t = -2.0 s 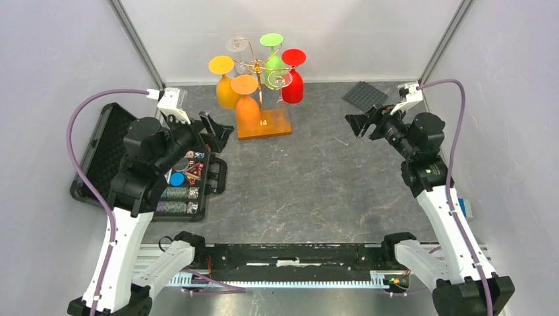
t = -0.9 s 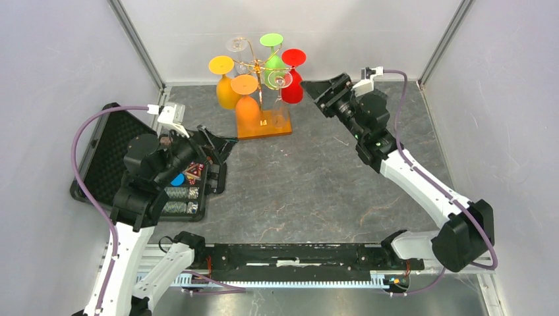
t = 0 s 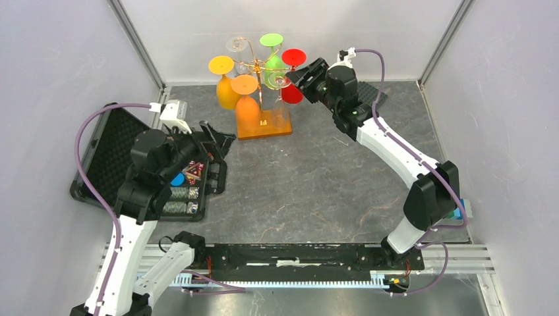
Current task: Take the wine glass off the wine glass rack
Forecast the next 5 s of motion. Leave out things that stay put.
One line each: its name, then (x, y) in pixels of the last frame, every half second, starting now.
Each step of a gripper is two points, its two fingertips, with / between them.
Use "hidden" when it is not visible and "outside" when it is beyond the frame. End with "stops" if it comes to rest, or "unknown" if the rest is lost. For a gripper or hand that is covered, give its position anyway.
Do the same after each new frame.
clear wine glass: (279, 101) (279, 101) (279, 101) (275, 104) (272, 103) (272, 101) (278, 99) (291, 112) (301, 134) (296, 142) (293, 143)
robot's left gripper: (211, 134)/(234, 134) (210, 133)/(234, 133) (211, 131)/(234, 131) (209, 130)/(233, 130) (206, 128)/(230, 127) (203, 127)/(228, 125) (197, 126)/(223, 123) (213, 125)/(236, 130) (277, 128)/(290, 145) (298, 124)/(306, 143) (303, 131)/(303, 132)
robot's right gripper: (289, 73)/(298, 82) (289, 76)/(293, 80) (288, 77)/(288, 77) (287, 80)/(287, 80) (278, 77)/(278, 77) (276, 75)/(276, 75) (288, 71)/(288, 71) (304, 92)/(304, 92) (314, 112)/(314, 112) (308, 118)/(308, 118) (307, 118)/(307, 118)

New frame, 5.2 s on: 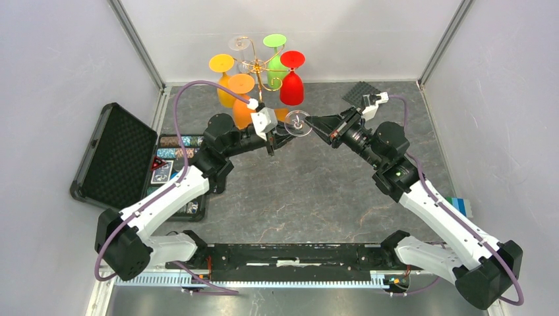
clear wine glass: (293, 143) (292, 136) (284, 124) (285, 119) (288, 119) (289, 120) (293, 119) (302, 114) (340, 97) (371, 95) (382, 108)
robot's left gripper: (303, 131)/(303, 131) (301, 124)/(301, 124) (275, 98)/(275, 98) (267, 90)/(267, 90) (273, 90)/(273, 90) (273, 96)/(273, 96) (264, 100)/(269, 108) (262, 118)/(273, 127) (256, 127)/(273, 136) (254, 130)/(274, 138) (252, 134)/(273, 142)
robot's right gripper: (306, 118)/(306, 118) (310, 120)/(314, 129) (329, 144)/(333, 143) (322, 147)/(317, 141) (317, 143)/(312, 139) (310, 141)/(309, 141) (310, 138)/(310, 138) (321, 132)/(321, 132) (357, 102)/(357, 102) (367, 109)/(367, 109) (383, 117)/(383, 117)

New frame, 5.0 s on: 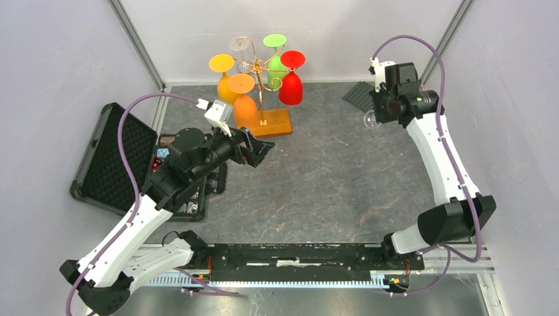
clear wine glass: (381, 106) (396, 129) (396, 133) stops
robot's left gripper: (252, 133)/(273, 142) (252, 138)/(274, 146) (251, 138)/(273, 146) (253, 139)/(275, 147) (253, 139)/(275, 147) (242, 135)/(267, 140) (216, 125)/(243, 125) stops
robot's right gripper: (381, 116)/(381, 116) (394, 137)/(394, 137) (394, 140)/(394, 140) (389, 138)/(392, 137) (389, 124)/(398, 122) (391, 101)/(406, 100) (344, 95)/(354, 100) (301, 65)/(308, 74) (303, 50)/(306, 56) (304, 50)/(308, 58) (299, 56)/(303, 62)

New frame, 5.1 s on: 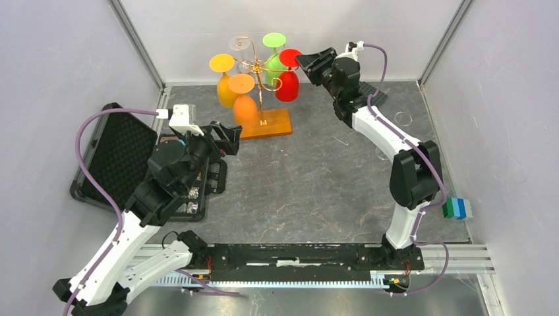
red wine glass: (288, 79) (292, 77) (294, 75) (291, 76) (282, 74) (288, 71) (300, 72) (313, 79) (323, 90) (327, 111) (329, 120)
robot's left gripper: (213, 126)/(239, 125) (213, 126)/(239, 126) (213, 127)/(239, 127) (211, 126)/(237, 126) (210, 126)/(237, 126) (210, 127)/(237, 126) (212, 127)/(238, 126) (220, 126)/(245, 127) (241, 132)/(263, 136) (288, 135)/(297, 129) (308, 131)/(308, 121)
robot's right gripper: (299, 56)/(302, 61) (301, 54)/(302, 55) (302, 52)/(302, 52) (301, 52)/(301, 52) (290, 50)/(290, 50) (294, 42)/(294, 42) (304, 46)/(304, 46) (323, 42)/(323, 42) (335, 74)/(335, 74) (352, 96)/(352, 96) (356, 109)/(356, 109)

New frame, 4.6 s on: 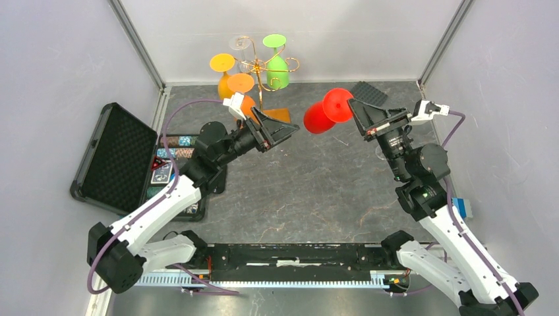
red wine glass: (325, 114) (330, 121) (330, 128) (327, 133) (330, 132) (330, 132) (324, 133) (318, 129) (324, 135) (317, 144) (309, 145)
robot's left gripper: (291, 133)/(298, 127) (309, 130)/(308, 120) (306, 127)/(305, 125) (310, 134)/(309, 133) (315, 136)/(314, 136) (317, 135)/(316, 135) (316, 137)/(316, 137) (309, 133)/(309, 133) (338, 146)/(338, 146) (324, 156)/(324, 156) (311, 147)/(317, 150)
robot's right gripper: (351, 99)/(351, 99) (355, 110)/(355, 110) (372, 118)/(372, 118) (367, 122)/(367, 122) (372, 121)/(372, 121) (367, 122)/(367, 122) (364, 123)/(364, 123) (370, 111)/(378, 117) (401, 123)/(419, 129) (405, 141)/(424, 147) (399, 143)/(418, 148)

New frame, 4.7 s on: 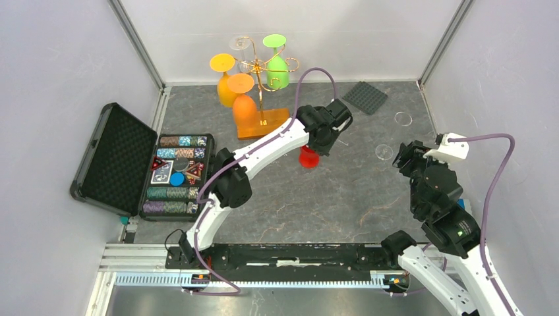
orange wine glass: (244, 103) (244, 103) (244, 103) (244, 103) (244, 103) (245, 101) (244, 100) (233, 98) (229, 97) (228, 92) (232, 91)
robot's left gripper: (320, 153)/(320, 153) (310, 143)/(319, 149) (292, 110)/(317, 124) (232, 90)/(257, 90) (224, 91)/(238, 83) (229, 91)/(236, 86) (231, 89)/(234, 87) (232, 87)/(232, 87) (232, 85)/(232, 85) (223, 77)/(223, 77) (228, 74)/(228, 74)
robot's right gripper: (404, 142)/(422, 148) (396, 143)/(415, 148) (384, 144)/(402, 148) (367, 147)/(383, 150) stops

